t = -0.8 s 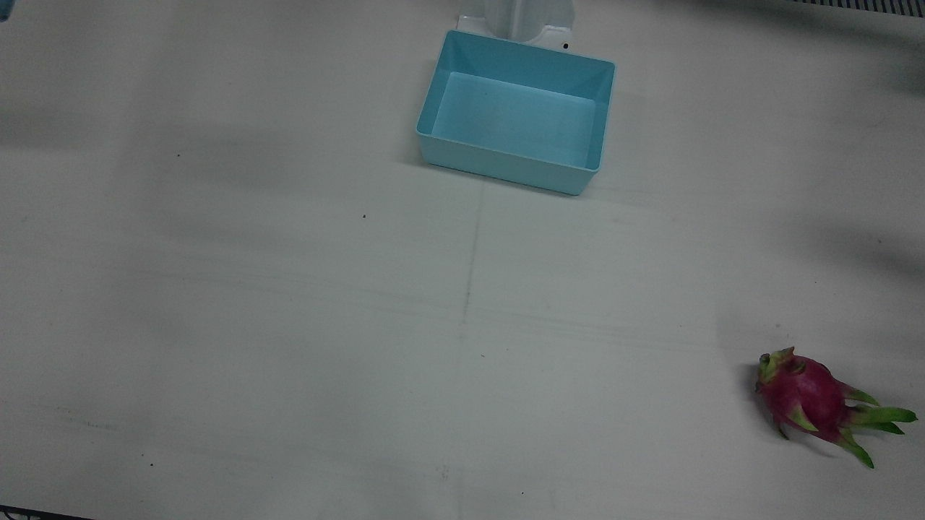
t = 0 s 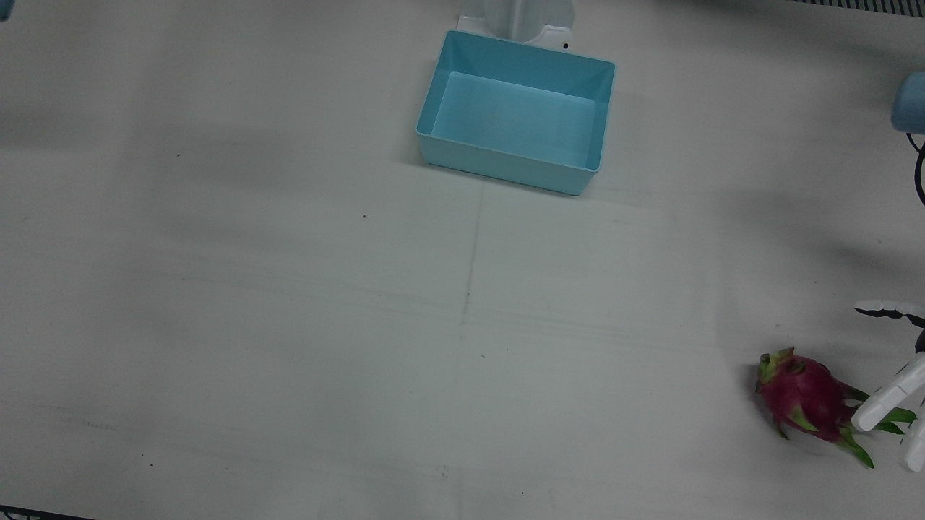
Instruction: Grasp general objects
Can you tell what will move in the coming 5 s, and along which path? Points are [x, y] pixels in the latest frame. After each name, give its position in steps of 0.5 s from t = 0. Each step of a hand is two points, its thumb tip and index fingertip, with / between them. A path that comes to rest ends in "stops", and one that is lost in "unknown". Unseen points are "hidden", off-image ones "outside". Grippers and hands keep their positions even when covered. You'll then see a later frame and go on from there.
pink dragon fruit: [817, 400] [817, 400] [817, 400] [817, 400] [816, 400] [813, 401] [810, 401] [795, 387] [739, 335] [667, 271] [605, 194]
white five-fingered robot hand: [857, 306]/[858, 423] [841, 324]/[827, 423] [825, 337]/[803, 425] [808, 342]/[789, 429] [801, 349]/[781, 432] [810, 358]/[782, 431] [818, 367]/[783, 431] [792, 348]/[768, 420] [744, 295]/[701, 362] [692, 232]/[615, 285] [640, 160]/[548, 198]

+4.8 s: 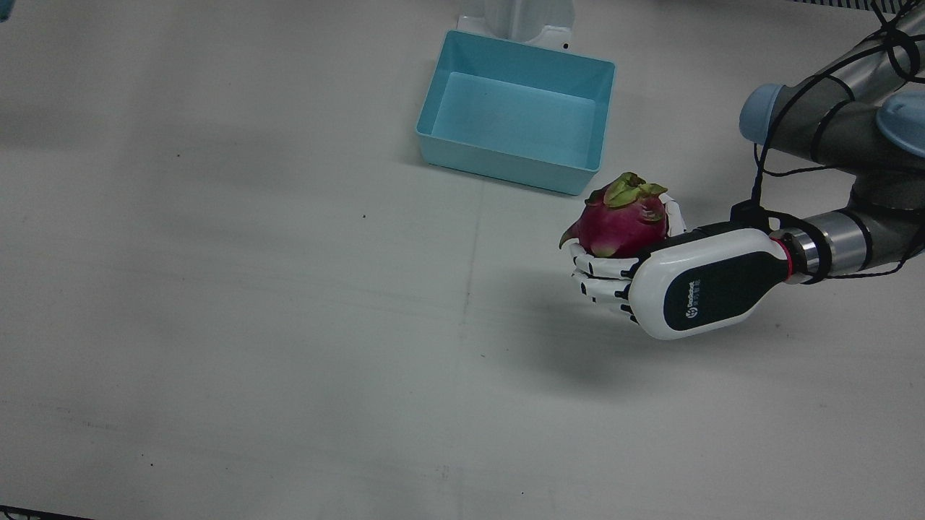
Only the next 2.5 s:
pink dragon fruit: [630, 237] [577, 148] [524, 59] [505, 36] [512, 64] [519, 91]
white five-fingered robot hand: [665, 199]/[571, 246] [614, 117]/[523, 146] [563, 35]/[475, 46] [552, 0]/[459, 7] [573, 0]/[468, 14] [593, 0]/[477, 21]

